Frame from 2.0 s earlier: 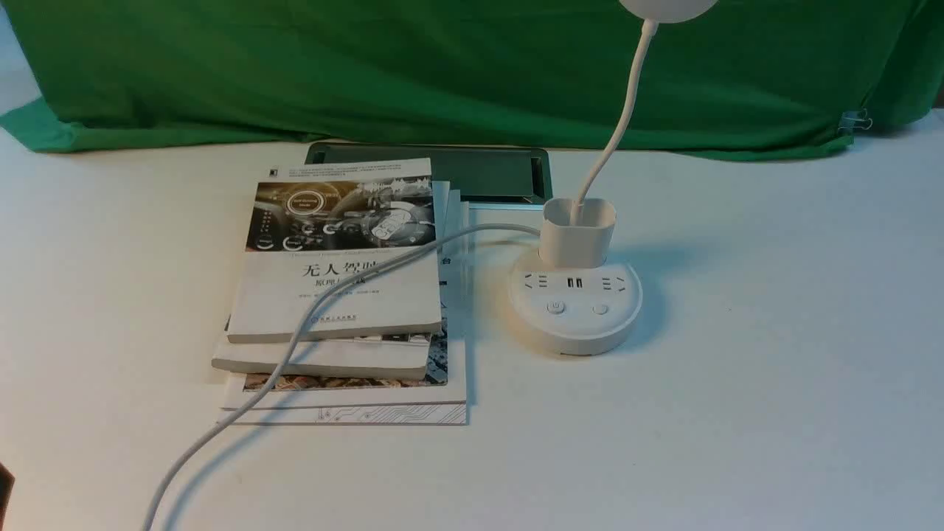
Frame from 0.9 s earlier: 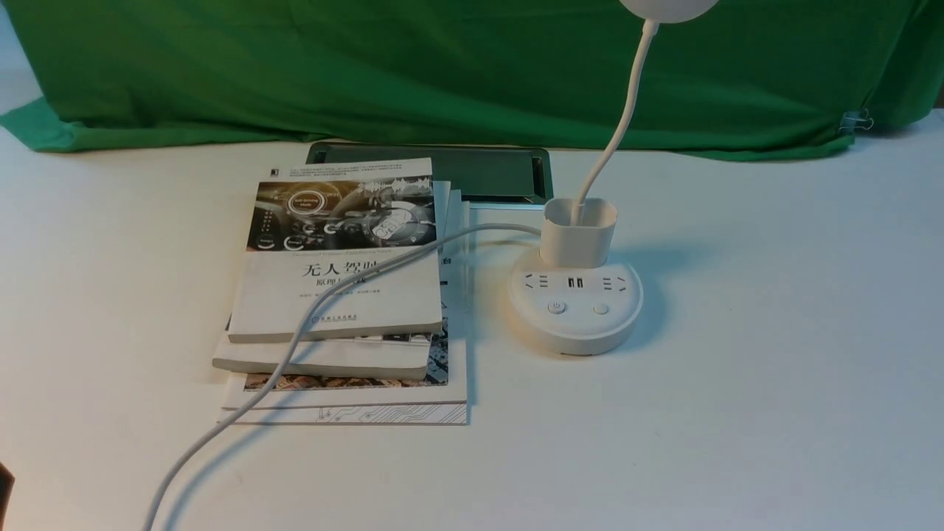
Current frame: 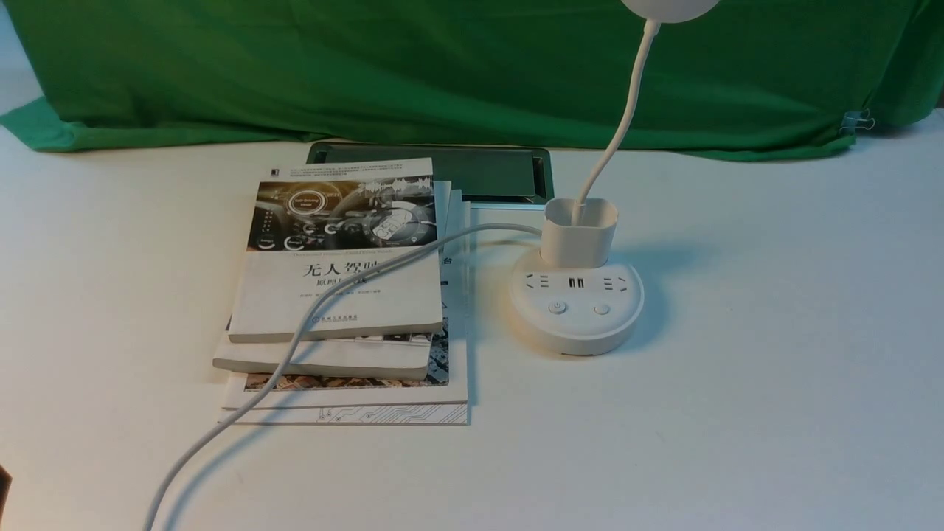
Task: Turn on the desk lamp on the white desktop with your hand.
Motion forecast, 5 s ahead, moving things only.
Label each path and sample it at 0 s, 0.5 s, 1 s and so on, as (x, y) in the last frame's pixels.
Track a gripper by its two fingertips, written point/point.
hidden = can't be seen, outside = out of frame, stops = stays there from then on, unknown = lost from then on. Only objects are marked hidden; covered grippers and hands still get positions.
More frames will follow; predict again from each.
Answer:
robot's right gripper: outside (940, 194)/outside (694, 302)/(696, 300) (612, 298)/(615, 295) (601, 294)/(603, 292) (599, 299)/(602, 296) (600, 293)/(603, 291) (611, 292)/(614, 290) (612, 309)/(615, 306) (602, 320)/(606, 316) (651, 183)/(657, 178)

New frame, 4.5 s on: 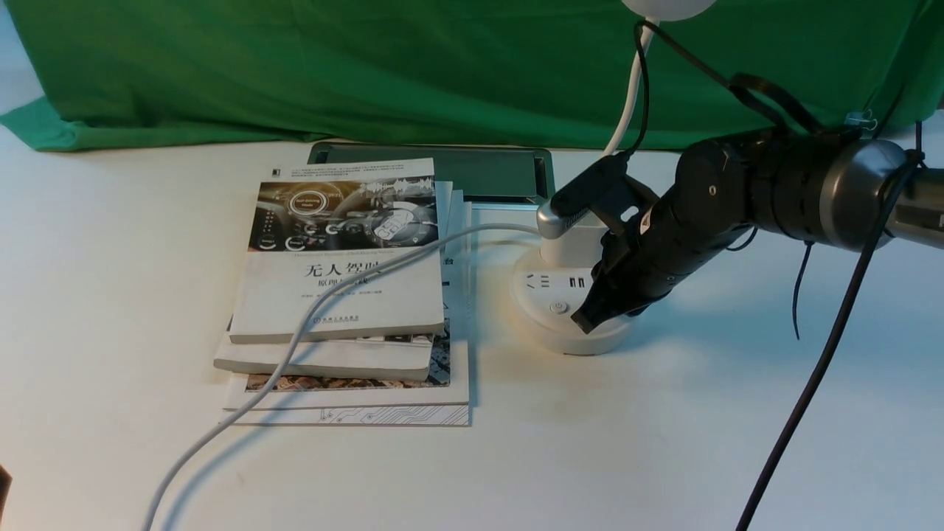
robot's right gripper: (602, 320)/(606, 316) (651, 183)/(657, 178) (887, 205)/(900, 198) outside outside outside stops

